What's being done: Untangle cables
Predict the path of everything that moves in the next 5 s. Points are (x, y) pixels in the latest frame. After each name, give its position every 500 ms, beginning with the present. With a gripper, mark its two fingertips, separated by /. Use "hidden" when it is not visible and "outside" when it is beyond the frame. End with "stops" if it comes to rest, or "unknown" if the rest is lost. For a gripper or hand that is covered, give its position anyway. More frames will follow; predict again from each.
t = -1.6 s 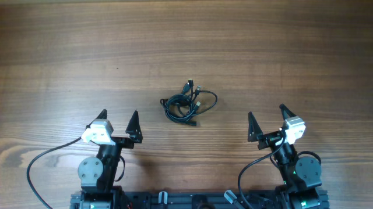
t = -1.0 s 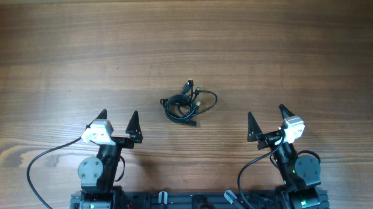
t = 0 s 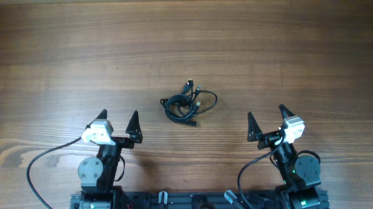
robot's left gripper: (106, 111)/(135, 112) (106, 111)/(135, 112) (106, 111)/(135, 112) (106, 111)/(135, 112) (106, 111)/(135, 112) (106, 111)/(135, 112) (106, 111)/(135, 112) (106, 111)/(135, 112) (104, 105)/(133, 105) (135, 83)/(161, 82) (153, 104)/(169, 99)
robot's right gripper: (250, 114)/(279, 106) (250, 114)/(279, 106) (250, 114)/(279, 106) (250, 114)/(279, 106) (250, 114)/(279, 106) (249, 115)/(279, 105) (249, 115)/(280, 105) (249, 115)/(280, 105) (247, 106)/(278, 94) (237, 83)/(266, 70) (221, 83)/(245, 75)

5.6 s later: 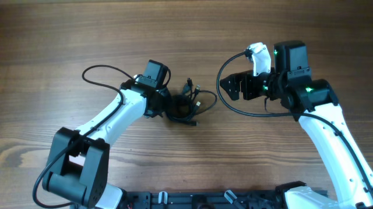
tangled black cable bundle: (185, 105) (187, 105) (188, 105) (184, 86) (181, 67) (183, 75) (185, 107) (188, 113) (188, 115) (185, 106) (176, 79)
robot's left gripper: (161, 108)/(169, 104) (164, 110)/(175, 106) (169, 109)/(172, 109) (167, 89)/(168, 88) (174, 81)/(174, 80) (172, 83)/(172, 81) (162, 117)/(173, 107) (170, 104)/(189, 106) (183, 119)/(195, 126) (192, 122)/(193, 122) (178, 76)/(178, 76)
robot's right gripper: (221, 83)/(245, 77) (221, 83)/(245, 77) (219, 80)/(242, 75) (219, 76)/(242, 75) (212, 70)/(228, 70) (199, 74)/(215, 73) (212, 75)/(233, 79) (225, 69)/(247, 75) (225, 71)/(247, 77) (225, 70)/(247, 77) (220, 71)/(241, 75)

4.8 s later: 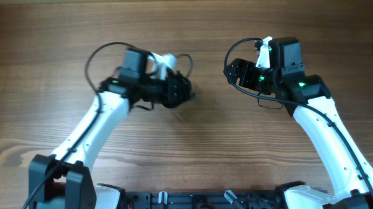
tangled black cable bundle: (180, 88) (170, 66) (167, 60) (166, 49) (173, 49) (177, 53) (177, 55) (171, 53) (174, 63) (178, 65) (182, 66)
robot's left gripper: (187, 91)/(187, 91) (176, 71)/(176, 71) (175, 61)/(175, 60) (175, 42)/(175, 41) (178, 39)/(177, 38) (177, 42)/(177, 41) (170, 45)/(170, 45) (161, 40)/(161, 39) (165, 48)/(165, 48) (169, 48)/(169, 48) (171, 49)/(171, 49)
robot's right gripper: (225, 70)/(247, 77) (203, 68)/(220, 70) (183, 72)/(194, 75) (176, 68)/(186, 66) (175, 63)/(180, 64) (188, 73)/(188, 73) (215, 86)/(216, 86) (218, 92)/(239, 93) (187, 63)/(203, 59) (175, 64)/(186, 63) (183, 74)/(186, 74)

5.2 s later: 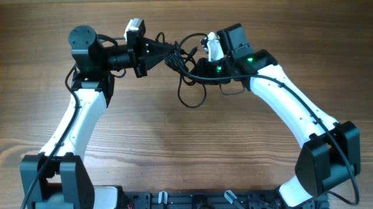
tangled black cable bundle: (184, 67) (193, 70) (197, 68) (186, 84) (170, 102) (172, 100) (175, 98) (174, 88) (172, 79) (171, 74) (170, 69)
robot's left gripper: (172, 50)/(172, 50) (175, 53)/(175, 53) (172, 51)/(172, 51) (167, 53)/(167, 53) (160, 81)/(166, 70) (160, 96)/(177, 89) (173, 98)/(174, 97) (174, 74)/(174, 74) (175, 75)/(175, 75) (174, 61)/(174, 61) (174, 54)/(174, 53)
robot's right gripper: (191, 77)/(194, 78) (215, 91)/(221, 91) (247, 78)/(264, 82) (232, 82)/(246, 84) (212, 82)/(230, 82) (211, 79)/(230, 79) (211, 77)/(230, 77) (188, 67)/(201, 64) (183, 66)/(192, 65) (189, 68)/(201, 70) (184, 61)/(195, 63)

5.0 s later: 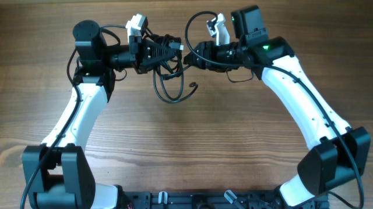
tangled black cable bundle: (170, 69) (173, 55) (184, 96) (182, 111) (179, 115) (181, 115) (188, 109) (205, 83) (206, 83) (205, 80) (216, 71)
robot's left gripper: (174, 54)/(174, 53) (171, 41)/(171, 39) (182, 88)/(185, 81) (178, 97)/(200, 90) (170, 102)/(187, 97) (181, 114)/(188, 111) (186, 114)/(186, 114) (204, 87)/(204, 87) (203, 84)/(203, 84) (204, 80)/(204, 80) (199, 76)/(199, 76)
robot's right gripper: (184, 61)/(195, 63) (185, 74)/(197, 77) (235, 62)/(249, 69) (234, 63)/(249, 69) (233, 63)/(249, 69) (233, 64)/(250, 70) (231, 61)/(248, 66) (208, 58)/(218, 60) (207, 55)/(215, 56) (192, 63)/(198, 63) (240, 46)/(240, 47)

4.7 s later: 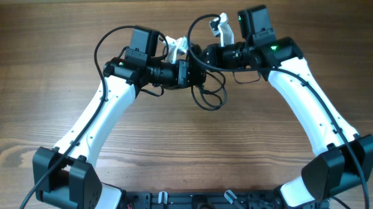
tangled black cable bundle: (205, 78) (223, 65) (218, 73) (193, 82) (192, 91) (196, 97) (197, 98) (197, 99) stops
robot's left gripper: (204, 80)/(204, 80) (199, 76)/(199, 76) (162, 90)/(163, 90) (107, 96)/(107, 96) (139, 84)/(140, 84) (151, 77)/(173, 69) (202, 79)/(221, 80) (217, 85)/(228, 86) (220, 81)/(228, 81) (225, 87)/(231, 87) (226, 92)/(227, 92)
robot's right gripper: (196, 61)/(196, 61) (252, 46)/(252, 46) (259, 53)/(260, 54) (302, 61)/(302, 61) (282, 59)/(283, 60) (256, 56)/(276, 63) stops

